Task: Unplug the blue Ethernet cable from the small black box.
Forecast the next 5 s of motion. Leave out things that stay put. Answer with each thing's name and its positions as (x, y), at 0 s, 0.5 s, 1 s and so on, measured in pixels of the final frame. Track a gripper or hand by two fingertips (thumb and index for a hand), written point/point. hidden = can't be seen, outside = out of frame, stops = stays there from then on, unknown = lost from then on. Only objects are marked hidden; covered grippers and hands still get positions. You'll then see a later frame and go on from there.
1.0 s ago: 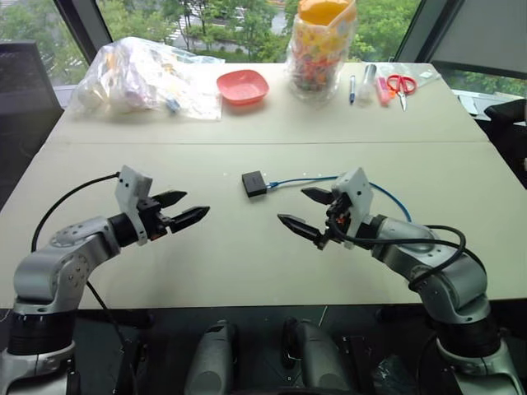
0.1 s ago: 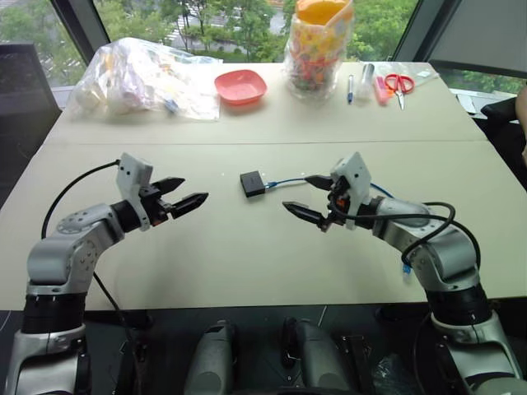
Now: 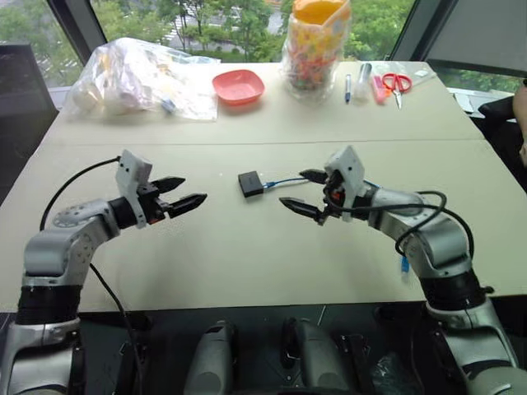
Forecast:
small black box: (253, 184) (252, 176) (251, 169) (247, 156) (256, 153) (261, 146) (259, 130) (259, 133) (259, 133) (259, 136) (252, 142)
blue Ethernet cable: (369, 191) (367, 190) (365, 189) (361, 184) (368, 184) (372, 178) (373, 164) (374, 165) (374, 164) (395, 161) (490, 148)
left gripper: (186, 179)/(207, 195) (192, 167)/(210, 179) (197, 155)/(213, 162) (221, 139)/(233, 143) (246, 143)/(252, 147) (261, 139)/(262, 144) (261, 121)/(262, 126) (262, 123)/(262, 128) (261, 124)/(261, 129) (261, 126)/(261, 131) (252, 137)/(255, 141)
right gripper: (299, 174)/(278, 199) (287, 172)/(274, 189) (275, 170)/(270, 179) (263, 161)/(263, 165) (274, 154)/(272, 164) (291, 142)/(283, 161) (288, 139)/(276, 140) (280, 136)/(276, 138) (279, 135)/(276, 137) (300, 127)/(297, 130) (396, 89)/(393, 93)
human hand: (522, 155)/(525, 165) (520, 154)/(523, 164) (518, 154)/(522, 163) (515, 152)/(519, 161) (514, 154)/(518, 163) (512, 155)/(517, 164) (508, 152)/(515, 162) stops

